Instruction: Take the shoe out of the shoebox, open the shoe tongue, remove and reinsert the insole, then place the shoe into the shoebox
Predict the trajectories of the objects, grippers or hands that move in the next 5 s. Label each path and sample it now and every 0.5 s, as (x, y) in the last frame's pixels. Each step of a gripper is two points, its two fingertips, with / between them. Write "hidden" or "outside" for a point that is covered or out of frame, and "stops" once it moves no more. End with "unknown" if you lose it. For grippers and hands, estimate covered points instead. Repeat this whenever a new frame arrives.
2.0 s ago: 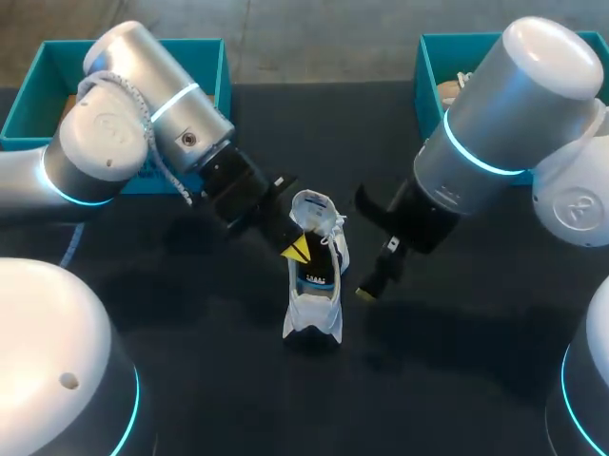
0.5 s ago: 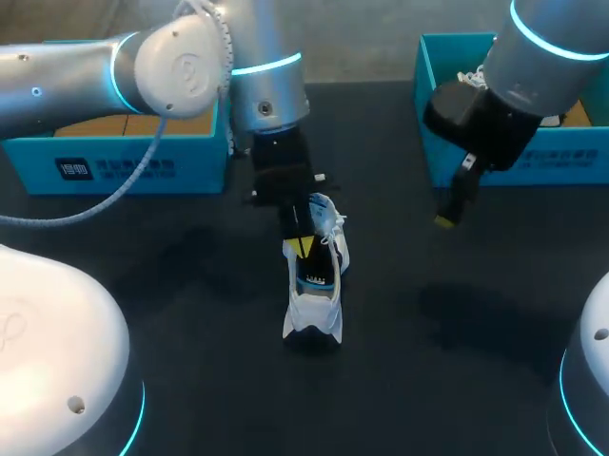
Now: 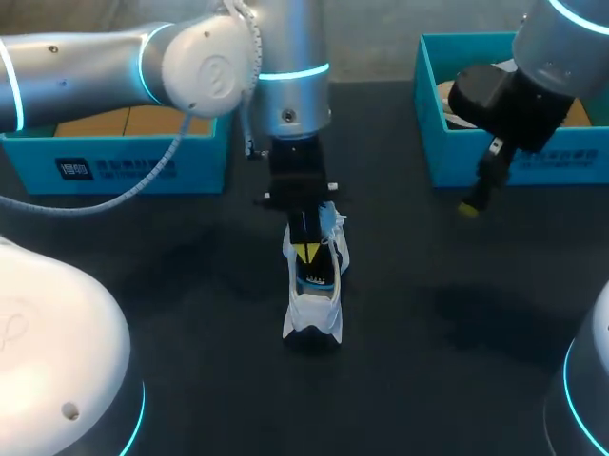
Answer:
robot's left gripper: (308, 259)/(307, 259) (313, 273)/(313, 273) (315, 288)/(314, 288) (320, 286)/(319, 286) (317, 304)/(316, 304) (321, 303)/(321, 303) (318, 310)/(318, 310) (310, 274)/(310, 274) (310, 251)/(309, 251) (321, 253)/(305, 252) (338, 250)/(288, 250)

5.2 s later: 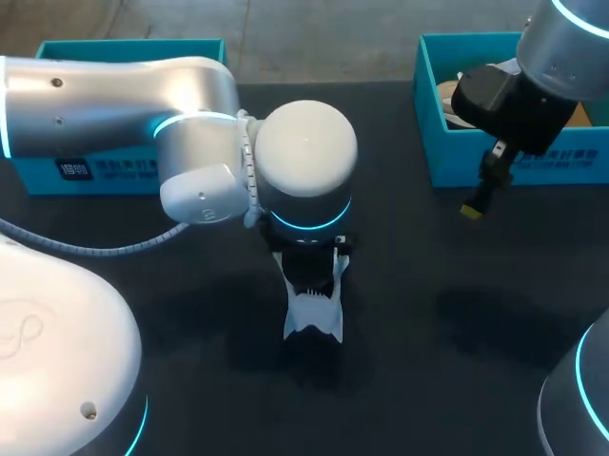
robot's left gripper: (335, 251)/(284, 250) (335, 227)/(285, 227) (329, 201)/(286, 199) (332, 201)/(305, 199) (332, 226)/(306, 224) (328, 218)/(302, 216) (324, 232)/(300, 228) (327, 232)/(302, 229) (329, 262)/(305, 258) (326, 250)/(305, 248) (313, 257)/(308, 256)

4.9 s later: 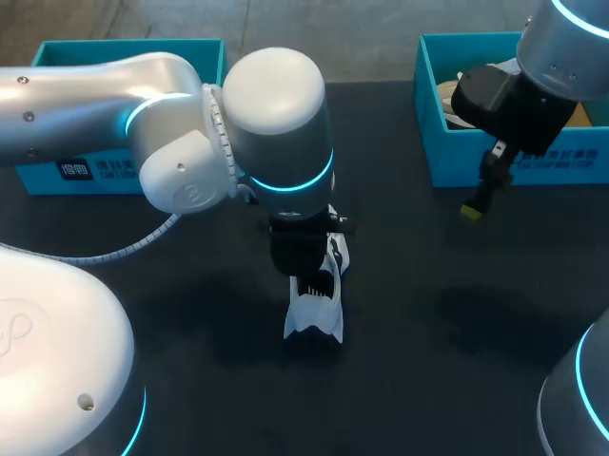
robot's left gripper: (315, 255)/(306, 254) (316, 261)/(309, 261) (322, 246)/(305, 252) (298, 240)/(275, 261) (285, 232)/(256, 277) (281, 240)/(262, 289) (290, 256)/(283, 306) (316, 281)/(311, 330) (313, 301)/(309, 349) (311, 322)/(310, 347) (312, 334)/(311, 343)

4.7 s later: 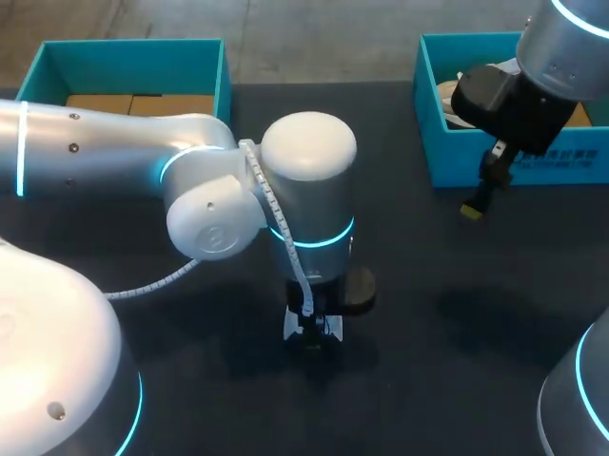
white sneaker with black logo: (316, 268) (310, 256) (302, 211) (293, 167) (285, 151) (278, 142) (216, 116) (155, 89) (111, 71) (71, 55) (32, 39)
robot's left gripper: (313, 334)/(313, 344) (306, 324)/(305, 332) (288, 276)/(286, 285) (277, 228)/(275, 237) (275, 223)/(273, 231) (258, 209)/(255, 217) (199, 169)/(195, 177) (126, 144)/(121, 151) (55, 120)/(49, 126) (13, 104)/(8, 110) outside

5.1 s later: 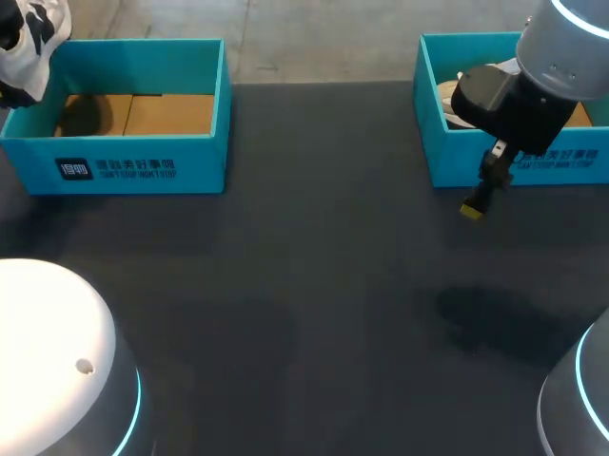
white sneaker with black logo: (24, 36) (24, 35) (29, 34) (49, 36) (66, 47) (74, 53) (74, 53) (87, 67) (100, 80) (111, 94) (116, 107)
robot's left gripper: outside outside outside outside outside outside outside outside (23, 81)/(13, 80) (34, 97)/(25, 95) (40, 110)/(31, 108)

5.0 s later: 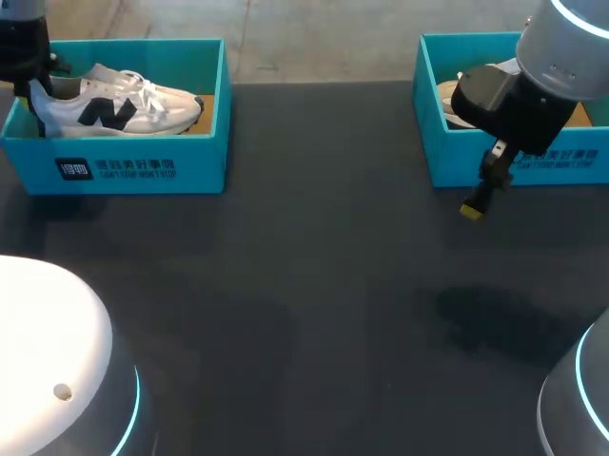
white sneaker with black logo: (116, 107) (123, 120) (127, 128) (129, 138) stops
robot's left gripper: (40, 110)/(31, 108) (48, 123)/(39, 122) (53, 133)/(45, 132) (57, 142)/(49, 140) (59, 150)/(51, 148) (74, 143)/(42, 136) (77, 119)/(37, 113) (66, 91)/(19, 90) (60, 87)/(11, 89) (68, 97)/(17, 101) (69, 111)/(17, 118)
robot's right gripper: (470, 215)/(493, 173) (470, 215)/(493, 173) (470, 215)/(493, 173) (470, 215)/(493, 173) (470, 215)/(493, 173) (470, 215)/(493, 173) (470, 215)/(493, 173) (472, 213)/(495, 172) (509, 143)/(542, 105) (521, 74)/(558, 42) (528, 51)/(569, 29)

